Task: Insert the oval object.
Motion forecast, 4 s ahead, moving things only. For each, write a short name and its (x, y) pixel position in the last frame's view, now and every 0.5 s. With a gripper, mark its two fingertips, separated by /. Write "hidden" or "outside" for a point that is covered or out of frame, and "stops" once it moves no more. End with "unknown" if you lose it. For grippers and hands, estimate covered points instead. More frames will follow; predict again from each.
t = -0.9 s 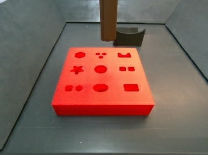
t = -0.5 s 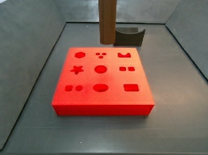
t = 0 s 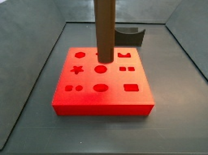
brown oval peg: (105, 30) (100, 38) (98, 46) (101, 50) (103, 52) (103, 55) (101, 58) (101, 63) (102, 68)
robot gripper: outside outside (85, 29)/(110, 30) (88, 33)/(113, 34) (91, 36)/(116, 37) (91, 40)/(115, 41) (89, 44)/(113, 45) (89, 52)/(112, 53) (92, 60)/(113, 61)

